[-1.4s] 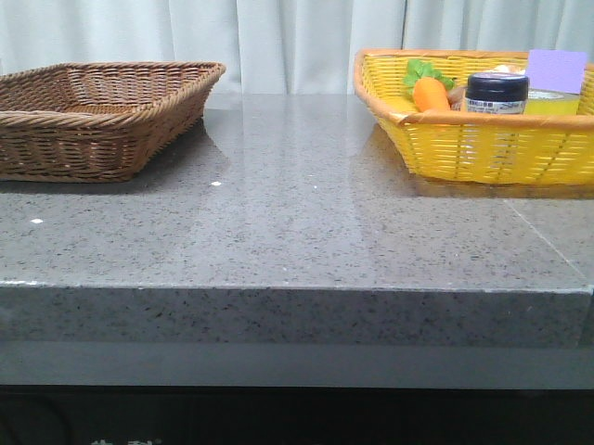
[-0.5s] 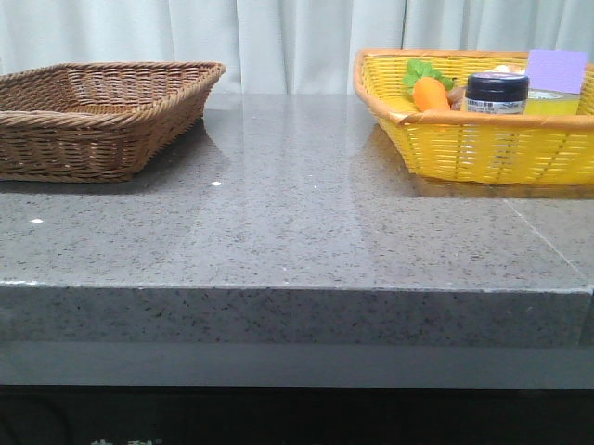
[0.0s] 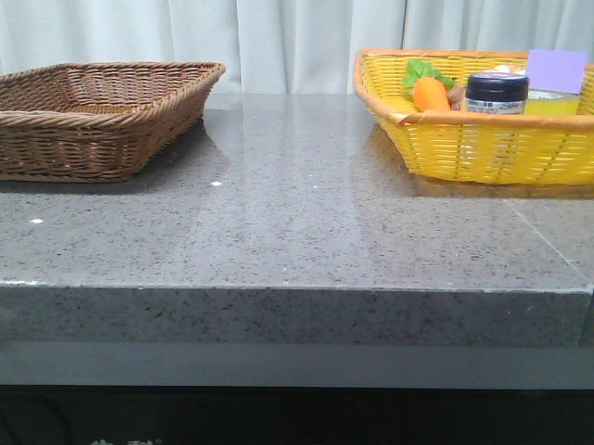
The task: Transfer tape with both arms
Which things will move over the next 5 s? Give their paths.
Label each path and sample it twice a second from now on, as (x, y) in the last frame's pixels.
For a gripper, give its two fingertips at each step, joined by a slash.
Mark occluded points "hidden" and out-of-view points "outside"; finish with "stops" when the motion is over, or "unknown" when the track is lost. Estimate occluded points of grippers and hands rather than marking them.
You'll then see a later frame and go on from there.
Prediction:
yellow tape roll: (525, 121) (525, 121) (525, 121) (525, 121) (525, 121) (525, 121) (525, 121) (527, 109) (531, 78) hidden hidden
purple foam block: (555, 77) (555, 77) (555, 77) (555, 77) (557, 76) (558, 76) (558, 76) (558, 76) hidden (551, 95) (551, 95)
robot's right gripper: outside outside outside outside outside outside (543, 77)/outside (556, 106)/(579, 113) (564, 85)/(587, 92) outside outside

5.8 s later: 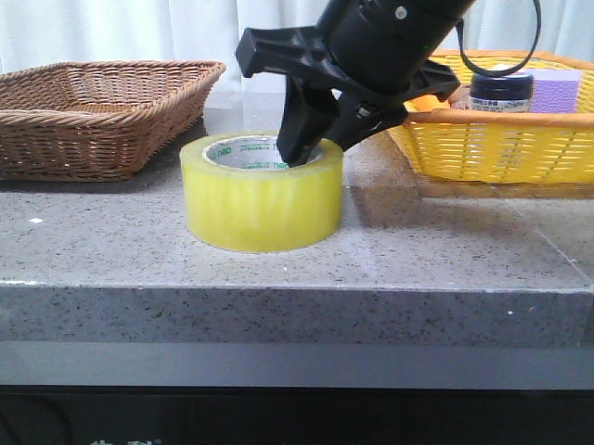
robot's left gripper: outside outside outside outside outside outside (153, 57)/(230, 43) (215, 133)/(283, 132) (208, 150)/(275, 154) (193, 177)/(246, 185) (207, 178)/(225, 181)
robot's right gripper: (293, 149)/(327, 151) (304, 46)/(327, 52) outside outside outside stops

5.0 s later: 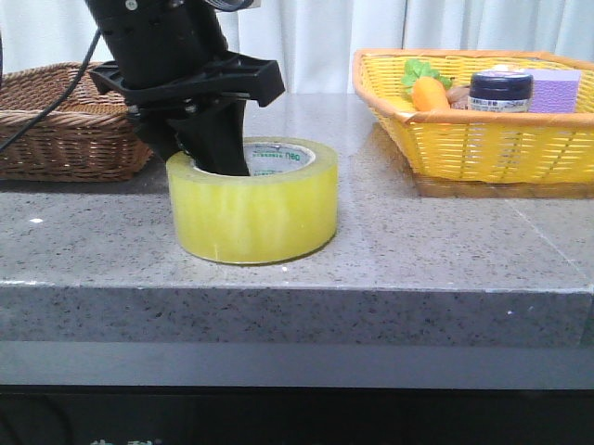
yellow tape roll: (252, 200) (275, 41) (129, 8) (79, 64) (59, 102) (58, 112) stops
robot's left gripper: (207, 179)/(225, 182) (224, 34)/(241, 34) outside (2, 79)/(19, 80) (5, 87)/(36, 88) outside/(13, 14) outside outside stops

